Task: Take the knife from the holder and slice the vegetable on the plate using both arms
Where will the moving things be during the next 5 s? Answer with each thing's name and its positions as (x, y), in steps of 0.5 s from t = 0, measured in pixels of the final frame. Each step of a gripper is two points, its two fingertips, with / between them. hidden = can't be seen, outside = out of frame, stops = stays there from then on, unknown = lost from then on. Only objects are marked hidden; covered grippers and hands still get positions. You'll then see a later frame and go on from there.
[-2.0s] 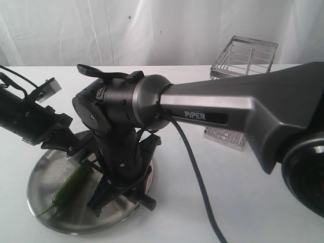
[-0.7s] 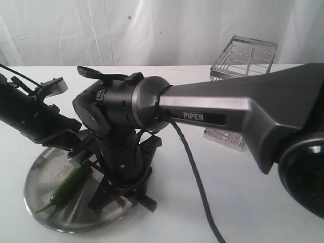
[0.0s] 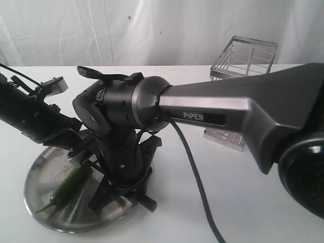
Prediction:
black knife: (115, 182) (118, 183) (117, 182) (117, 182) (117, 179) (113, 177) (111, 175) (110, 175) (110, 175) (110, 175) (113, 174)
green cucumber: (71, 185) (74, 185) (73, 186) (74, 186) (74, 186) (70, 182) (68, 181) (67, 180) (67, 180) (67, 180) (65, 177)
robot's left gripper: (84, 148)/(86, 147) (88, 163)/(89, 163) (86, 139)/(87, 139) (86, 158)/(87, 158) (83, 137)/(84, 137) (83, 138)/(84, 138) (83, 144)/(85, 143) (83, 152)/(84, 152) (74, 150)/(75, 150) (75, 143)/(77, 143) (80, 153)/(82, 153)
robot's right gripper: (135, 203)/(142, 195) (136, 204)/(142, 195) (135, 204)/(142, 195) (136, 204)/(142, 195) (137, 199)/(143, 191) (131, 195)/(137, 187) (127, 191)/(133, 183) (128, 194)/(134, 186) stops

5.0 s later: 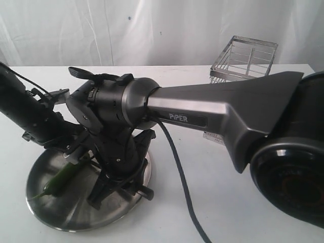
black knife: (113, 174) (112, 165) (112, 159) (111, 157) (111, 156) (112, 158) (110, 159) (105, 161) (99, 167) (94, 174) (96, 176)
cucumber slice: hidden hidden (87, 137) (86, 135) (87, 145) (88, 152) (88, 152) (88, 152) (88, 152) hidden (88, 152)
robot's left gripper: (80, 153)/(82, 153) (77, 134)/(79, 133) (77, 128)/(78, 128) (79, 133)/(81, 133) (81, 135)/(83, 134) (79, 120)/(81, 120) (55, 74)/(56, 73) (35, 69)/(37, 68) (13, 85)/(15, 85) outside outside
robot's right gripper: (130, 195)/(136, 186) (135, 186)/(140, 177) (129, 180)/(135, 173) (127, 177)/(134, 169) (126, 176)/(133, 168) (126, 176)/(133, 168) (133, 183)/(140, 175) (109, 169)/(118, 166) (105, 187)/(113, 183) (92, 172)/(108, 165) (75, 104)/(75, 104)

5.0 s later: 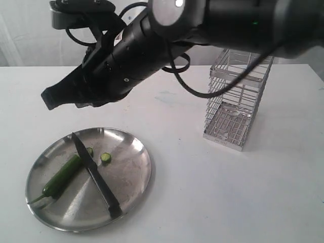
robot's right gripper: (75, 104)/(75, 104) (85, 102)/(85, 102) (23, 63)/(23, 63) (30, 91)/(30, 91) (34, 97)/(34, 97) (78, 68)/(78, 68) (241, 37)/(241, 37) outside outside outside outside

